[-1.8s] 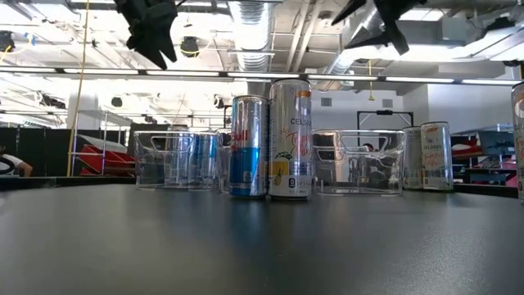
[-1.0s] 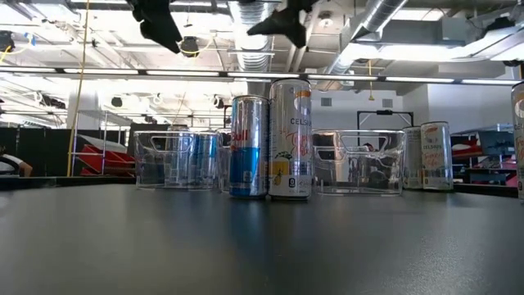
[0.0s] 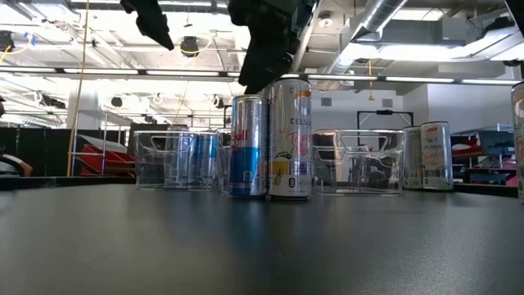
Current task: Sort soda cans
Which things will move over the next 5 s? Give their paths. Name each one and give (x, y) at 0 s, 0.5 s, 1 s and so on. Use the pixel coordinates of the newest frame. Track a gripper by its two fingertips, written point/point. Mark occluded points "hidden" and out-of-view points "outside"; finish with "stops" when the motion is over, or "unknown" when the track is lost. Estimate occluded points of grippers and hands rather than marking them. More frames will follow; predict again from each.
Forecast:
blue and silver Red Bull can: (249, 147) (249, 147) (249, 147) (248, 147) (243, 139) (224, 98) (216, 78) (212, 97) (202, 133) (210, 150) (210, 154)
robot's left gripper: (172, 50)/(167, 35) (172, 52)/(165, 35) (172, 52)/(165, 35) (171, 52)/(165, 35) (168, 54)/(162, 37) (150, 57)/(145, 42) (146, 52)/(144, 38) (147, 54)/(149, 40) (148, 54)/(152, 40) (148, 55)/(154, 41) (151, 54)/(158, 40)
robot's right gripper: (243, 84)/(248, 96) (241, 82)/(248, 102) (240, 89)/(249, 104) (245, 106)/(254, 117) (241, 103)/(245, 111) (224, 54)/(227, 64) (218, 35)/(222, 42) (215, 53)/(221, 58) (202, 110)/(208, 111) (210, 119)/(217, 119) (209, 119)/(217, 118)

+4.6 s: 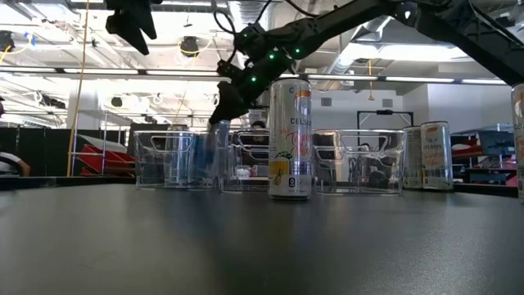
white Celsius can with yellow pineapple: (290, 139) (290, 139) (290, 139) (290, 139) (290, 139) (290, 139) (290, 139) (290, 139) (290, 139) (297, 133) (301, 82)
robot's left gripper: (148, 55)/(154, 41) (151, 54)/(158, 40) (151, 54)/(159, 40) (186, 34)/(193, 18) (232, 21)/outside (288, 40)/(290, 11) (297, 75)/(303, 59) (286, 91)/(288, 77) (288, 101)/(290, 88) (292, 101)/(294, 91) (299, 57)/(306, 41)
robot's right gripper: (210, 119)/(217, 120) (209, 119)/(217, 118) (208, 114)/(218, 115) (249, 75)/(259, 85) (313, 31)/(314, 50) (345, 5)/(351, 24) (376, 13)/(383, 33) (377, 12)/(385, 34) (373, 11)/(381, 34) stops

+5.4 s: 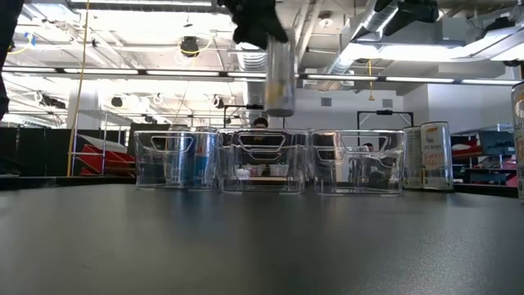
white Celsius can with yellow pineapple: (280, 72) (257, 120) (256, 141) (255, 154) stops
robot's left gripper: (276, 52)/(283, 42) (254, 101)/(262, 99) (251, 121)/(260, 121) (252, 130)/(261, 130) (252, 121)/(266, 119) (245, 61)/(258, 52) (238, 54)/(249, 42) (238, 56)/(248, 43) (239, 55)/(248, 42) (237, 58)/(245, 44) (236, 59)/(244, 44)
robot's right gripper: (374, 12)/(385, 35) (373, 14)/(385, 36) (369, 16)/(384, 37) (368, 12)/(384, 34) (367, 23)/(387, 39) (393, 58)/(417, 62) (403, 79)/(426, 80) (403, 101)/(435, 100) (379, 107)/(410, 109) (380, 120)/(411, 120) (391, 119)/(424, 115)

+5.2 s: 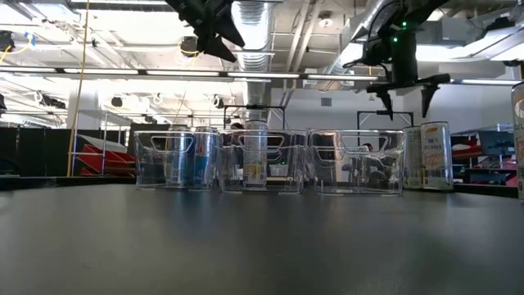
robot's left gripper: (235, 60)/(242, 46) (235, 61)/(239, 48) (234, 61)/(238, 49) (237, 58)/(245, 42) (242, 59)/(249, 43) (242, 63)/(245, 47) (252, 54)/(258, 43) (247, 73)/(259, 65) (247, 80)/(258, 75) (241, 85)/(251, 81) (237, 89)/(247, 85)
robot's right gripper: (391, 121)/(422, 118) (379, 118)/(402, 120) (339, 98)/(356, 105) (402, 107)/(424, 103) (386, 98)/(412, 93) (404, 102)/(437, 101) (432, 124)/(468, 123) (433, 135)/(467, 134) (446, 143)/(483, 139) (431, 140)/(465, 144) (427, 136)/(468, 136)

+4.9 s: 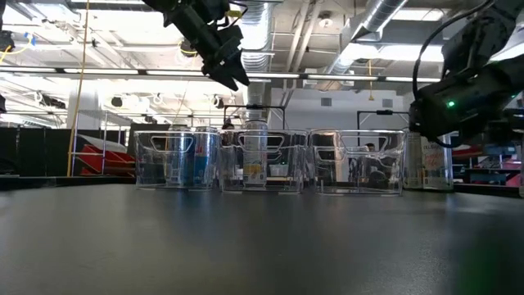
white Celsius can with peach lettering: (436, 157) (436, 157) (436, 157) (436, 157) (437, 156) (438, 156) (439, 157) (433, 157) (405, 141) (350, 111) (302, 107)
robot's left gripper: (237, 89)/(247, 85) (237, 89)/(247, 85) (238, 89)/(247, 85) (237, 89)/(247, 85) (237, 89)/(246, 85) (237, 89)/(247, 85) (237, 89)/(247, 85) (237, 89)/(247, 85) (238, 88)/(248, 84) (239, 79)/(249, 71) (224, 59)/(234, 50)
robot's right gripper: (427, 138)/(468, 140) (427, 137)/(469, 137) (423, 138)/(463, 135) (408, 146)/(446, 144) (419, 134)/(456, 129) (423, 138)/(458, 132) (423, 143)/(457, 136) (420, 145)/(446, 139) (394, 118)/(419, 118) (350, 71)/(370, 70) (282, 91)/(298, 90)

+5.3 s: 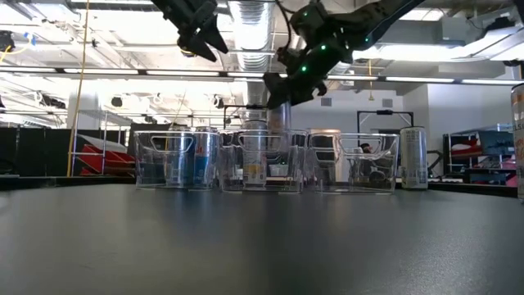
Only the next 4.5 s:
white Celsius can with peach lettering: (279, 128) (277, 146) (281, 151) (282, 152) (276, 153) stops
robot's right gripper: (268, 107)/(284, 106) (265, 125)/(281, 123) (268, 135)/(287, 133) (269, 132)/(289, 130) (274, 96)/(294, 98) (282, 86)/(298, 96) (263, 106)/(280, 118) (265, 119)/(271, 123) (269, 139)/(270, 139) (278, 146)/(278, 146)

